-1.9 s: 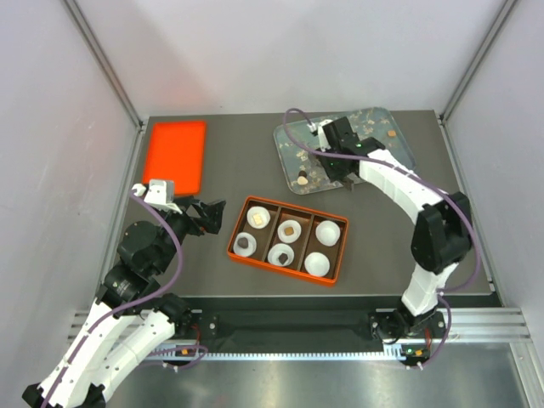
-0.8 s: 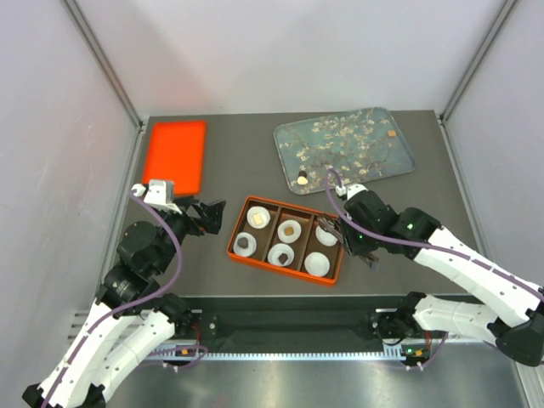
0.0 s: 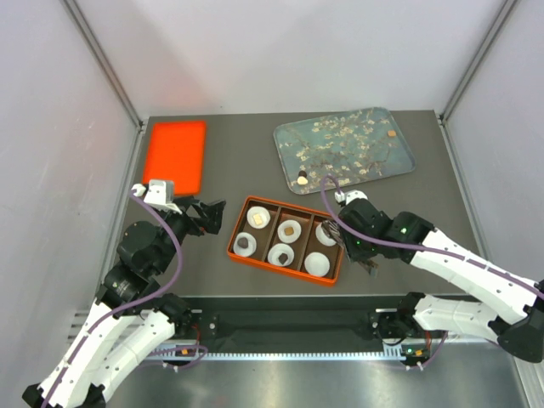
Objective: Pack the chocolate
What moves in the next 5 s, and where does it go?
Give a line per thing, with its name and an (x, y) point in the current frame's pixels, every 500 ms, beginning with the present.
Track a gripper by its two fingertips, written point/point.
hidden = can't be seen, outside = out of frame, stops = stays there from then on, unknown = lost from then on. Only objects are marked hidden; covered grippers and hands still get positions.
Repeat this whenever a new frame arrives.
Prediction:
metal tongs: (348, 246) (347, 247) (346, 247) (341, 237) (334, 218) (325, 198) (320, 190) (320, 192) (326, 194) (344, 209) (354, 240)
white chocolate: (302, 180) (302, 180) (302, 180) (302, 180) (302, 180) (302, 180) (302, 180) (302, 180) (306, 179) (317, 190) (324, 221)
robot's right gripper: (348, 253)/(355, 251) (346, 255)/(354, 252) (346, 254)/(355, 250) (341, 247)/(350, 243) (337, 211)/(346, 206) (324, 198)/(335, 192) (318, 199)/(328, 193) (318, 202)/(326, 197) (324, 197)/(331, 193) (347, 216)/(354, 213) (353, 250)/(360, 248)

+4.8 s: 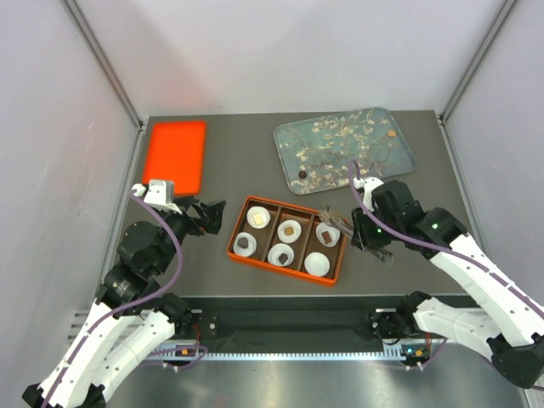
metal tongs: (354, 235) (354, 250) (355, 263) (356, 270) (355, 271) (353, 270) (352, 269) (352, 267) (358, 258) (376, 241) (395, 224)
white chocolate: (326, 216) (322, 232) (321, 247) (321, 257) (320, 259) (319, 258) (318, 258) (320, 263) stops
robot's right gripper: (354, 241)/(361, 238) (352, 257)/(358, 255) (354, 270)/(360, 267) (357, 276)/(363, 274) (353, 277)/(360, 274) (351, 275)/(358, 272) (350, 276)/(359, 273) (350, 276)/(359, 272) (350, 249)/(358, 246) (386, 210)/(397, 211) (400, 218)/(413, 222)

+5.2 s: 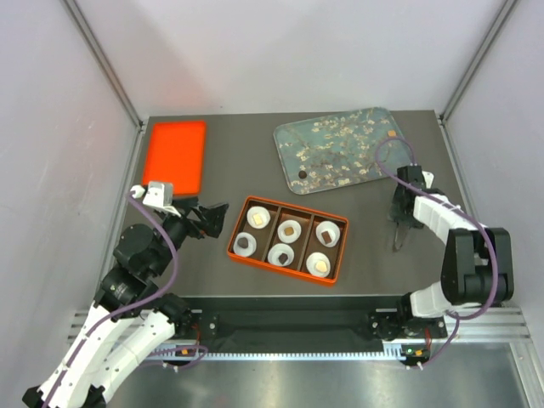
orange box lid: (174, 157) (174, 157) (174, 157) (174, 157) (174, 157) (174, 157) (174, 157) (175, 159) (177, 153) (205, 134) (256, 169)
robot's left gripper: (198, 197)/(227, 202) (197, 197)/(226, 202) (197, 197)/(226, 202) (203, 197)/(231, 201) (210, 172)/(241, 171) (185, 156)/(208, 151) (188, 168)/(206, 166) (197, 172)/(201, 172) (201, 158)/(201, 158) (245, 148)/(245, 148) (267, 193)/(267, 193)
robot's right gripper: (398, 221)/(412, 225) (394, 221)/(417, 228) (400, 217)/(427, 225) (377, 215)/(385, 218) (387, 225)/(393, 228) (365, 199)/(380, 203) (353, 212)/(379, 215) (354, 211)/(380, 214) (349, 194)/(375, 196) (339, 168)/(363, 158) (337, 174)/(359, 144)

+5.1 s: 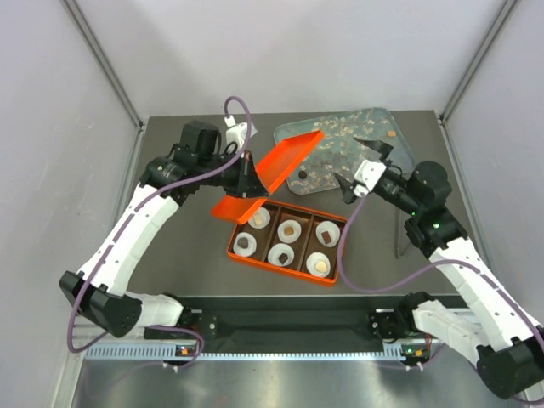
orange box lid: (268, 177) (282, 183) (283, 187) (278, 182) (281, 166) (297, 133) (304, 119) (293, 135) (286, 144) (285, 138) (287, 136)
robot's left gripper: (268, 194)/(268, 194) (280, 199)/(280, 199) (282, 202)/(282, 202) (280, 174)/(284, 176) (234, 98)/(261, 104) (199, 105)/(214, 103) (228, 118)/(229, 121) (259, 126)/(256, 131) (261, 135)/(260, 135) (254, 133)/(254, 132) (255, 133)/(255, 131)
robot's right gripper: (334, 171)/(352, 139) (322, 181)/(325, 148) (308, 178)/(305, 161) (308, 169)/(308, 165) (315, 171)/(315, 168) (339, 152)/(341, 149) (329, 147)/(330, 145) (319, 165)/(319, 163) (318, 171)/(318, 168) (350, 148)/(359, 157) (345, 153)/(348, 163)

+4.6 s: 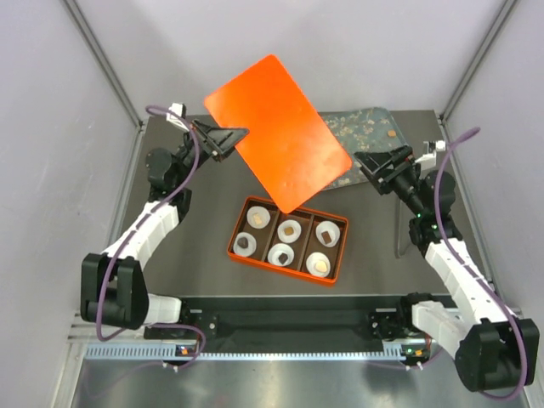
orange box lid: (278, 133) (290, 137) (305, 156) (306, 187) (298, 213) (297, 215) (294, 219) (289, 227) (290, 231) stops
robot's left gripper: (248, 130)/(247, 128) (260, 134)/(260, 132) (260, 166)/(263, 160) (232, 189)/(249, 186) (228, 193)/(246, 193) (238, 202)/(247, 199) (241, 204)/(246, 201) (238, 212)/(244, 209) (240, 215)/(246, 212) (241, 217)/(247, 214) (237, 219)/(246, 215)
robot's right gripper: (356, 153)/(362, 166) (337, 154)/(339, 163) (343, 177)/(344, 177) (346, 207)/(346, 207) (343, 213)/(343, 213) (341, 213)/(341, 213) (341, 219)/(343, 220) (343, 229)/(346, 231) (344, 235)/(347, 236) stops

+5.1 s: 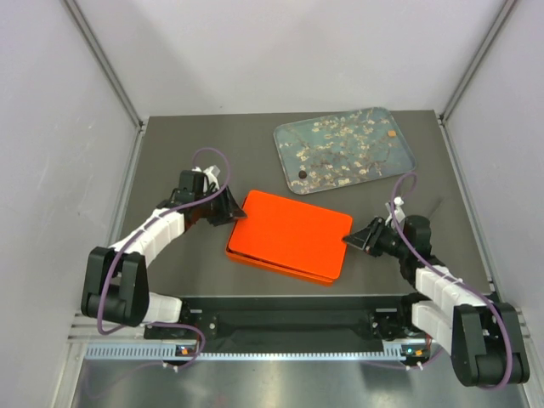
robot's left gripper: (236, 219)/(245, 215) (231, 221)/(241, 216) (230, 222)/(240, 217) (230, 226)/(239, 222) (230, 226)/(239, 223) (229, 226)/(239, 222) (228, 226)/(238, 222) (227, 227)/(237, 224) (229, 229)/(239, 225) (227, 230)/(236, 226) (225, 231)/(234, 227)

